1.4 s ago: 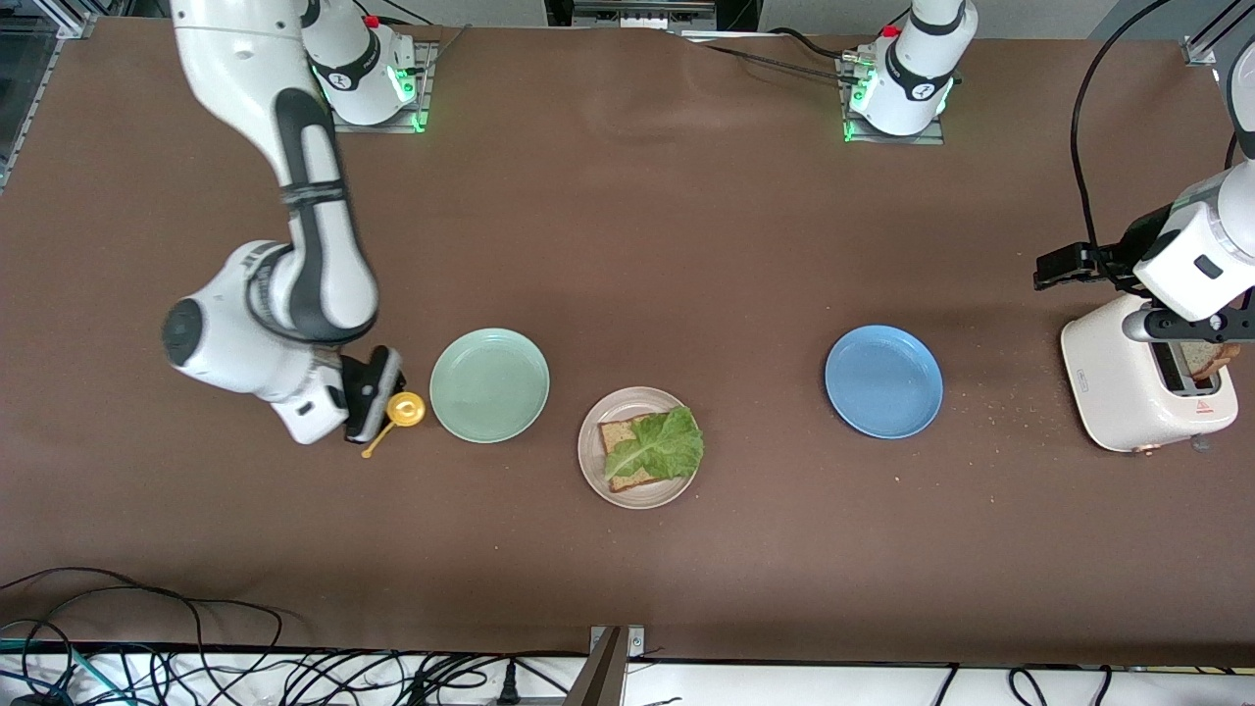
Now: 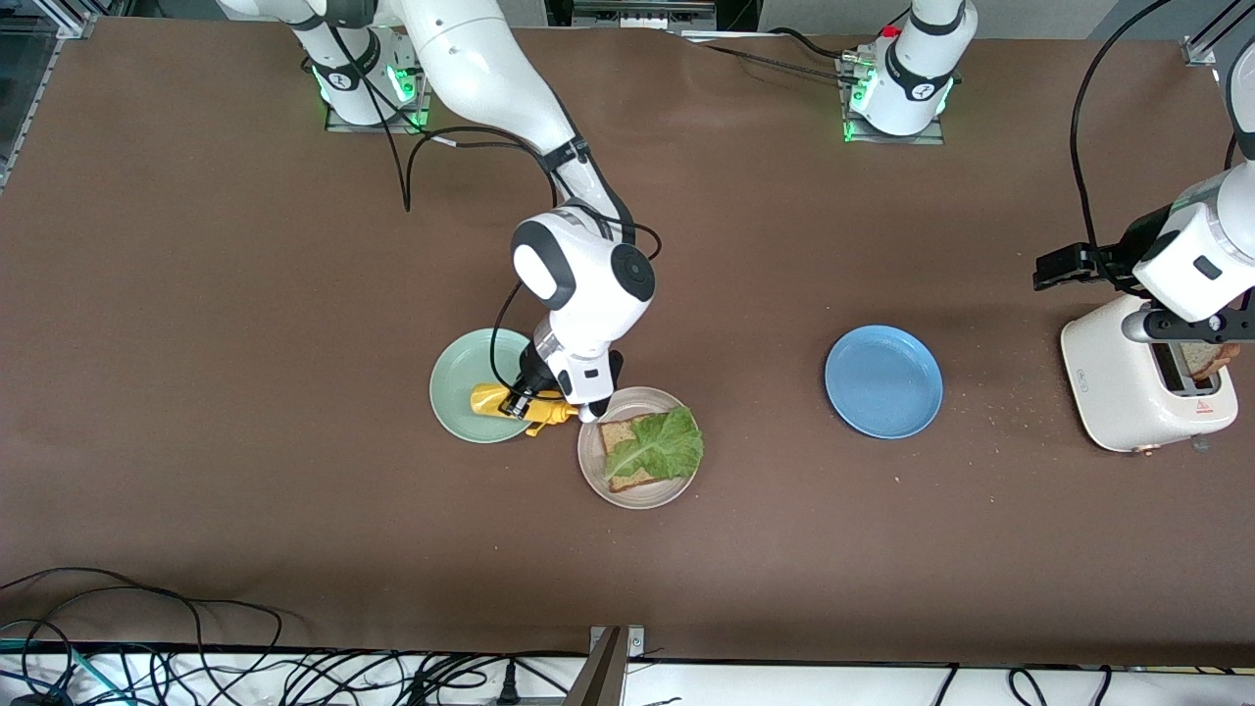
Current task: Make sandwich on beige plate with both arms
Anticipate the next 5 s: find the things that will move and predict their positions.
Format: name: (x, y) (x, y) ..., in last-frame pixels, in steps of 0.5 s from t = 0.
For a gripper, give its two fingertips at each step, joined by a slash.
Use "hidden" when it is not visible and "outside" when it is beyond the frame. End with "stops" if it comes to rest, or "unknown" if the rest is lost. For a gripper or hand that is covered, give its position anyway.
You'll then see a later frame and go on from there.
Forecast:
yellow mustard bottle: (520, 404) (519, 408) (518, 413) (518, 417) (419, 428) (321, 421) (282, 383) (281, 356) (291, 353) stops
robot's left gripper: (1038, 281)/(1112, 282) (1037, 281)/(1112, 282) (1037, 282)/(1111, 282) (1037, 282)/(1111, 282) (1037, 282)/(1111, 282) (1038, 282)/(1112, 282) (1048, 287)/(1123, 285) (1110, 296)/(1192, 287) (1195, 316)/outside (1204, 339)/outside (1190, 336)/outside
robot's right gripper: (503, 409)/(506, 404) (505, 428)/(507, 423) (511, 425)/(512, 420) (501, 424)/(503, 419) (414, 423)/(418, 417) (308, 410)/(313, 403) (287, 377)/(289, 370) (301, 354)/(302, 348) (315, 357)/(315, 350) (316, 363)/(318, 343) (289, 378)/(297, 328)

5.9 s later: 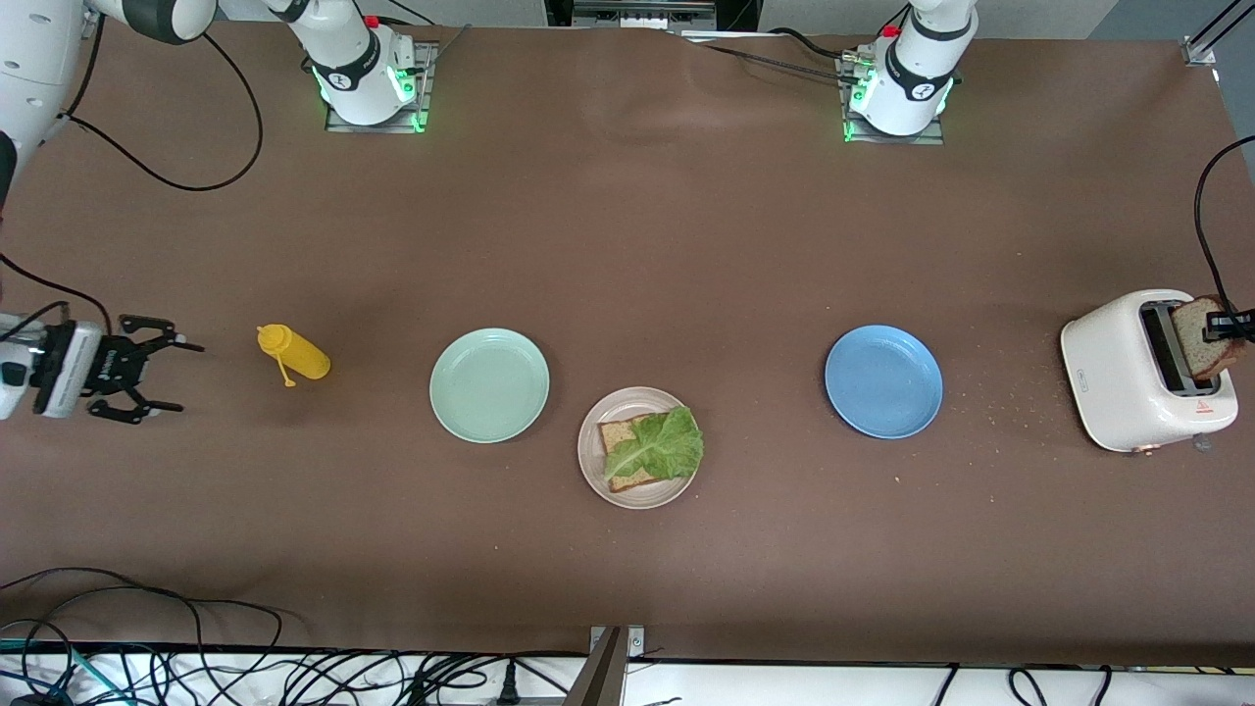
toasted bread slice: (1206, 337) (1153, 342) (1100, 347) (1016, 359) (857, 385) (750, 403) (713, 409) (680, 409) (666, 420) (652, 429) (651, 434)
robot's left gripper: (1208, 336)/(1218, 336) (1253, 330)/outside (1183, 332)/(1188, 333) (1020, 347)/(1023, 349) (873, 378)/(874, 379) (765, 400)/(767, 400) (733, 403)/(734, 402) (692, 403)/(694, 402) (689, 418)/(691, 417) (670, 424)/(672, 423) (669, 427)/(671, 427)
robot's right gripper: (186, 404)/(204, 350) (131, 391)/(153, 338) (124, 381)/(150, 332) (122, 382)/(160, 350) (81, 352)/(136, 335) (121, 334)/(183, 324) (123, 331)/(185, 326) (146, 315)/(218, 315) (132, 304)/(204, 303) (130, 309)/(202, 308) (130, 314)/(202, 314)

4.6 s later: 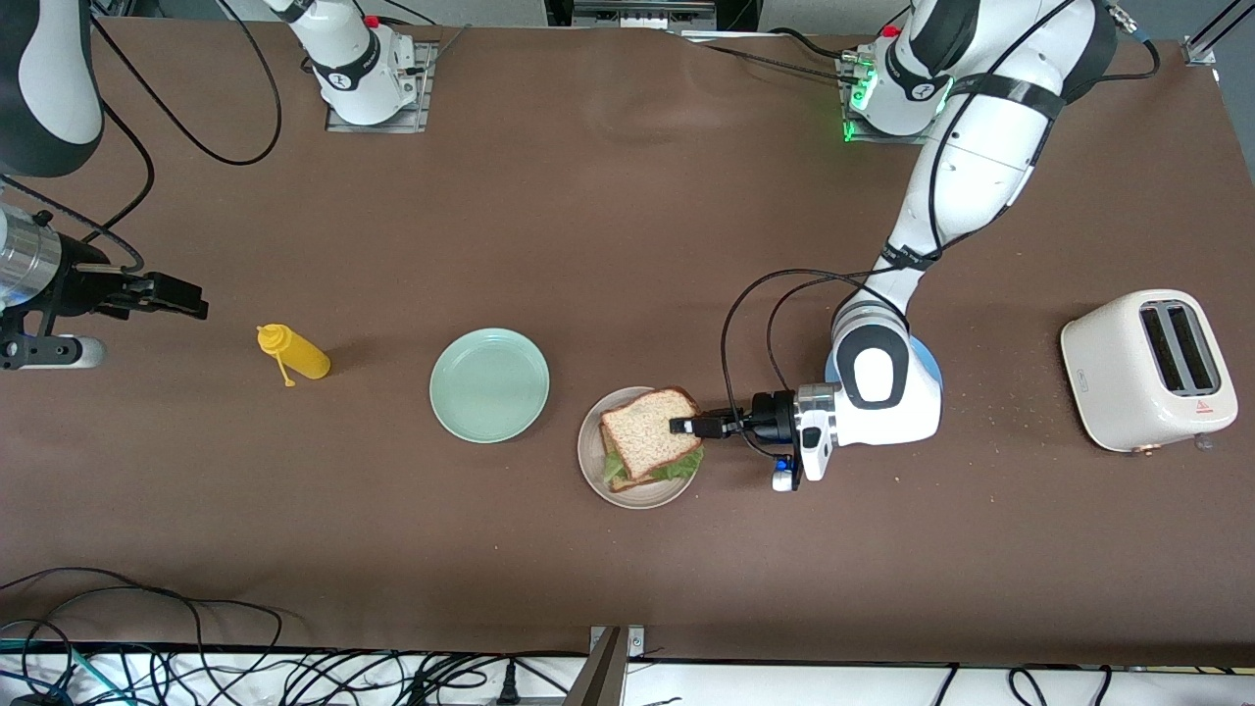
robot's left gripper: (669, 425)/(670, 424) (670, 428)/(671, 427) (675, 439)/(687, 434) (682, 448)/(698, 442) (698, 461)/(714, 453) (714, 473)/(730, 464) (765, 479)/(794, 474) (829, 443)/(875, 442) (929, 392)/(993, 393) (1034, 367)/(1102, 360) (1063, 338)/(1132, 331)

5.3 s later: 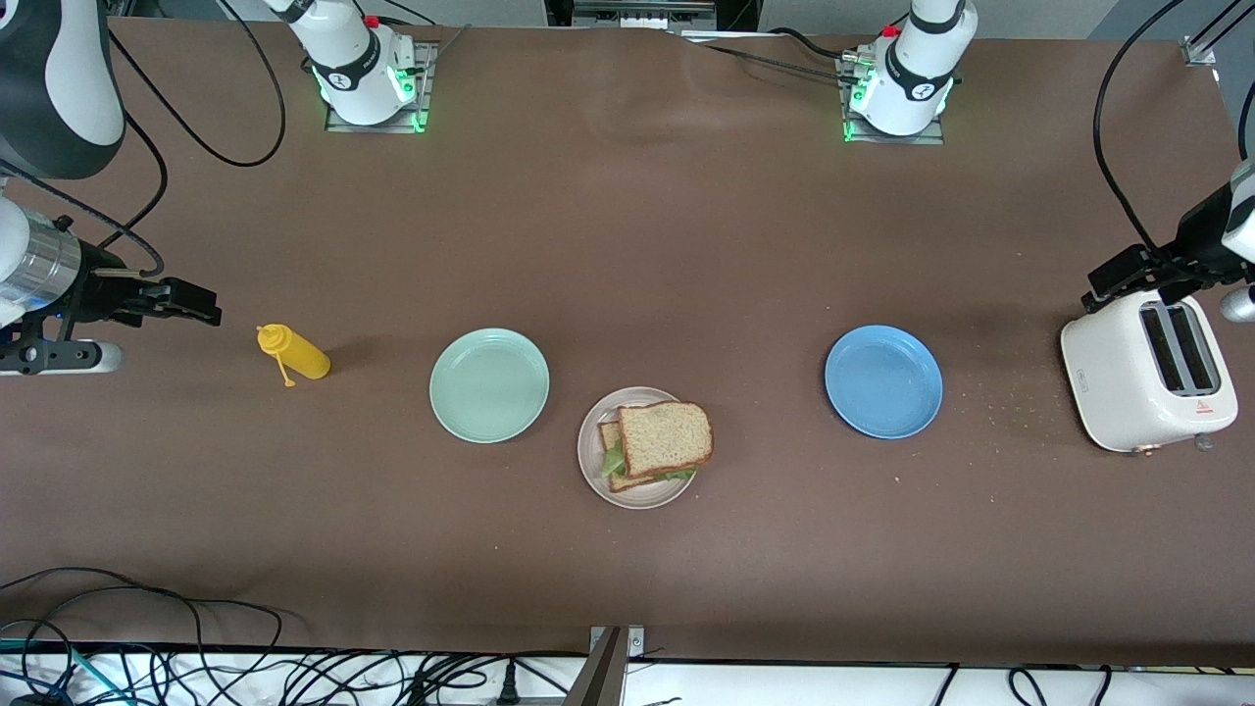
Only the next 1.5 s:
robot's left gripper: (1087, 307)/(1158, 300) (1048, 251)/(1122, 251) (1053, 232)/(1130, 233) (1054, 239)/(1133, 240)

